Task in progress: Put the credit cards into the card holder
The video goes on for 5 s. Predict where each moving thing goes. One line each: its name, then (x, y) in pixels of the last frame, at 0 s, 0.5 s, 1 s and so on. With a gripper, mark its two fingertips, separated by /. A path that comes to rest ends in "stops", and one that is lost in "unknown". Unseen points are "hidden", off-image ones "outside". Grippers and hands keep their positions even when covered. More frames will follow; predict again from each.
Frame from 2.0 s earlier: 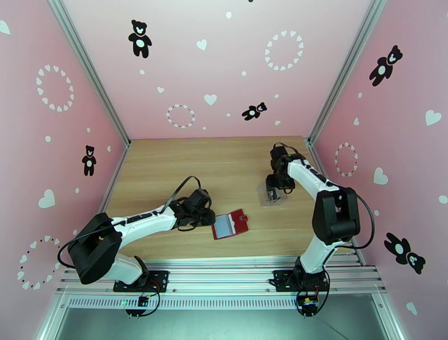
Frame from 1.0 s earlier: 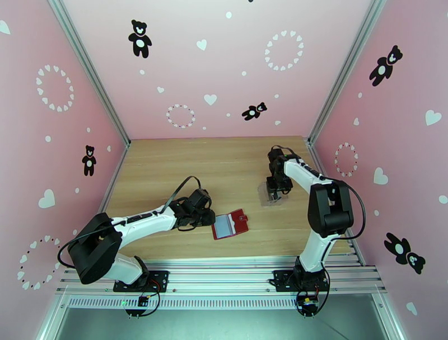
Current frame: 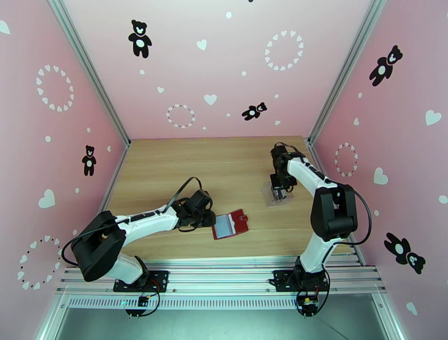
dark credit card: (277, 194) (277, 194) (277, 195) (277, 195) (277, 194) (274, 194) (267, 194) (263, 195) (264, 195) stops
clear plastic card stand: (277, 193) (277, 193) (277, 193) (277, 193) (278, 192) (276, 192) (269, 193) (265, 193) (265, 193) stops
right gripper: (275, 192)/(281, 192) (275, 193)/(280, 192) (275, 195)/(281, 194) (275, 195)/(281, 194) (276, 194)/(281, 194) (274, 194)/(279, 193) (267, 194)/(272, 194) (263, 194)/(267, 194) (264, 195)/(268, 194) stops

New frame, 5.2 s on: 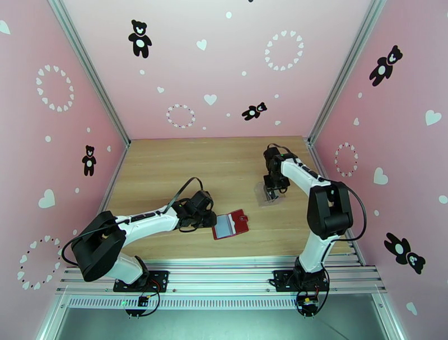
dark credit card: (268, 194) (269, 194) (270, 193) (271, 193) (269, 192) (252, 192) (228, 197) (219, 204) (215, 207) (215, 209) (219, 211)
left gripper: (216, 222)/(216, 219) (216, 222)/(216, 219) (216, 222)/(216, 219) (216, 222)/(216, 219) (216, 222)/(216, 219) (217, 217)/(215, 213) (216, 212)/(212, 207) (215, 213)/(210, 208) (215, 213)/(210, 210) (214, 216)/(209, 212) (213, 216)/(209, 212)
right gripper: (268, 193)/(272, 192) (269, 192)/(272, 192) (269, 192)/(272, 191) (269, 191)/(272, 191) (268, 190)/(271, 190) (251, 191)/(254, 190) (228, 198)/(230, 195) (220, 205)/(221, 202) (217, 208)/(219, 205) (219, 209)/(222, 204) (222, 210)/(224, 207)

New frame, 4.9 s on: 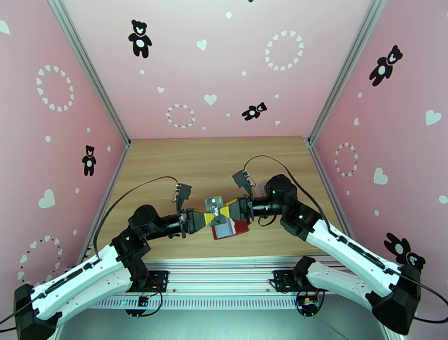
dark credit card: (216, 211) (232, 210) (235, 218) (233, 220) (232, 221) stops
left gripper: (214, 217)/(210, 213) (208, 215)/(206, 211) (216, 224)/(215, 220) (218, 225)/(216, 221) stops
right gripper: (219, 211)/(222, 206) (233, 209)/(234, 207) (237, 217)/(237, 215) (236, 218)/(236, 216) (234, 220)/(235, 218) stops

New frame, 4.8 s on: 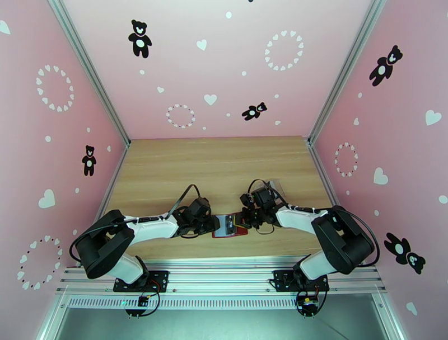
right gripper: (234, 222)/(234, 220) (233, 222)/(233, 220) (232, 222)/(232, 220) (227, 222)/(227, 219) (227, 221)/(228, 218) (227, 221)/(228, 218) (225, 222)/(226, 219) (223, 222)/(224, 220) (226, 222)/(227, 219) stops

